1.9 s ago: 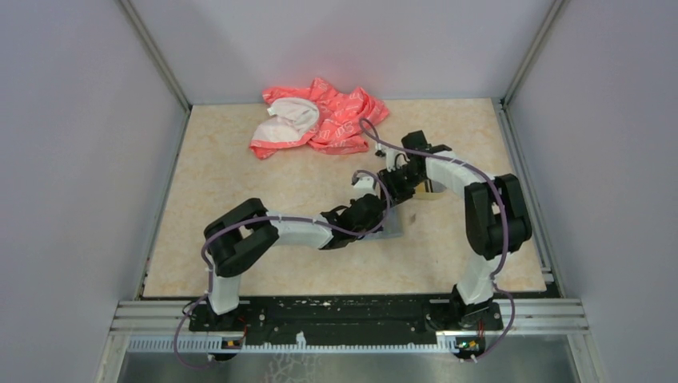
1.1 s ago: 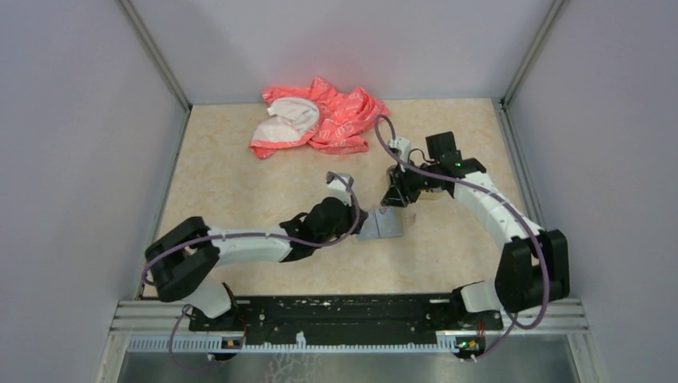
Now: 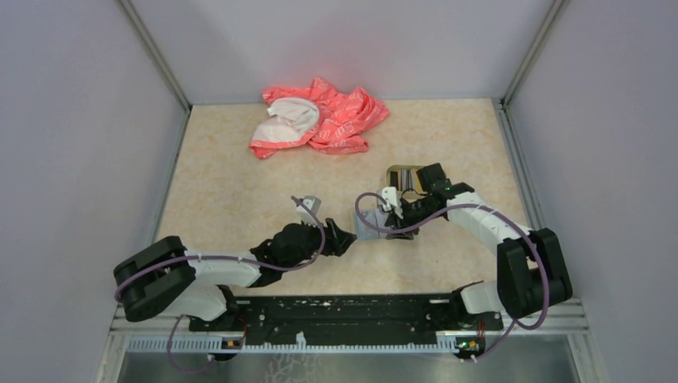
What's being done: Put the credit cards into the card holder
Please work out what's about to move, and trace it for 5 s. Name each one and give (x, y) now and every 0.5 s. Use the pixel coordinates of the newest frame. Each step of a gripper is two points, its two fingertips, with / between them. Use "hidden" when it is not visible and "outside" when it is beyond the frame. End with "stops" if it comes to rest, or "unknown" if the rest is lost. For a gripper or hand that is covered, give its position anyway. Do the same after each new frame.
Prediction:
robot's left gripper: (339, 232)/(355, 235) (350, 228)/(361, 228) (353, 230)/(364, 231) (354, 231)/(364, 232) (357, 232)/(365, 232) (356, 233)/(365, 234) (355, 231)/(367, 232) (355, 231)/(366, 232) (346, 230)/(363, 230) (349, 230)/(365, 229) (353, 231)/(364, 230)
robot's right gripper: (386, 237)/(385, 226) (389, 231)/(389, 223) (390, 230)/(392, 225) (391, 229)/(392, 224) (390, 229)/(392, 224) (391, 229)/(392, 224) (391, 230)/(392, 224) (391, 230)/(392, 224) (394, 223)/(395, 217) (398, 224)/(399, 220) (398, 225)/(400, 222)

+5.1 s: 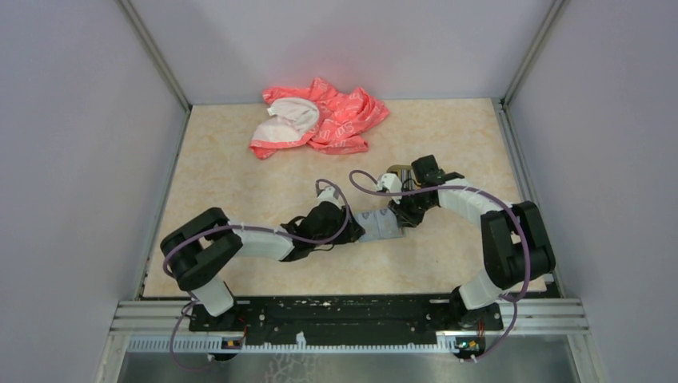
beige card holder: (379, 224) (383, 224) (390, 223) (397, 220) (402, 218) stops
robot's left gripper: (354, 232)/(364, 231) (361, 232)/(369, 231) (369, 226)/(376, 226) (384, 220)/(390, 220) (403, 217)/(412, 218) (405, 218)/(407, 218) stops
robot's right gripper: (398, 225)/(400, 222) (398, 225)/(399, 222) (397, 220)/(399, 216) (406, 200)/(408, 197) (417, 196)/(420, 193) (414, 204)/(414, 203) (416, 207)/(421, 202) (424, 208)/(428, 204) stops

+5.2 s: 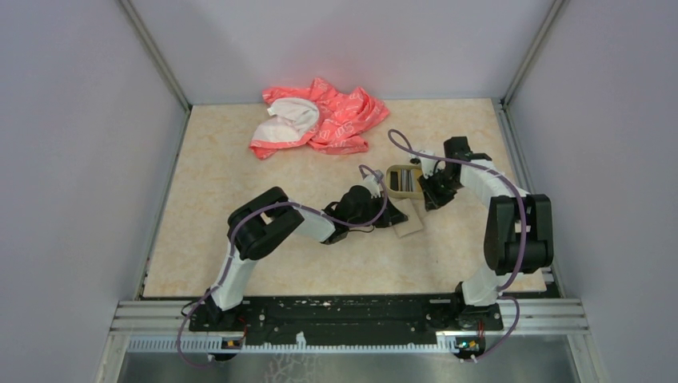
robot's left gripper: (406, 217)/(406, 217) (406, 217)/(406, 217) (403, 217)/(403, 217) (402, 216)/(402, 216) (402, 216)/(402, 216) (386, 218)/(391, 219) (385, 219)/(390, 220) (387, 220)/(391, 221) stops
robot's right gripper: (427, 209)/(428, 207) (418, 209)/(419, 208) (408, 213)/(409, 213) stops

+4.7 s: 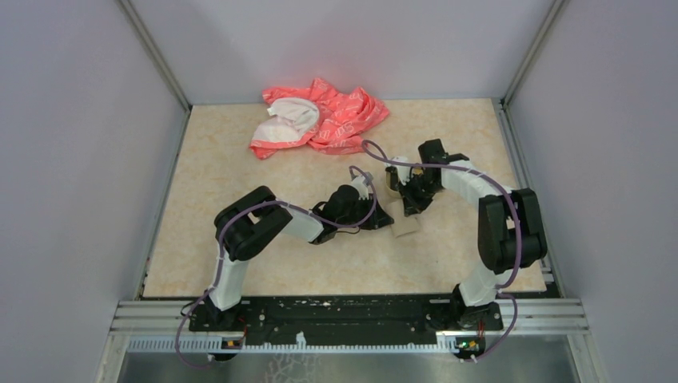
robot's left gripper: (390, 221)/(393, 221) (390, 221)/(393, 221) (391, 221)/(393, 221) (390, 221)/(393, 222) (372, 220)/(380, 224) (316, 187)/(337, 202) (299, 198)/(318, 214) (298, 205)/(317, 221) stops
robot's right gripper: (405, 214)/(405, 214) (405, 217)/(405, 216) (405, 217)/(405, 217) (404, 218)/(404, 218) (403, 202)/(411, 191) (415, 172)/(442, 149) (422, 158)/(452, 147) (426, 154)/(458, 145) stops

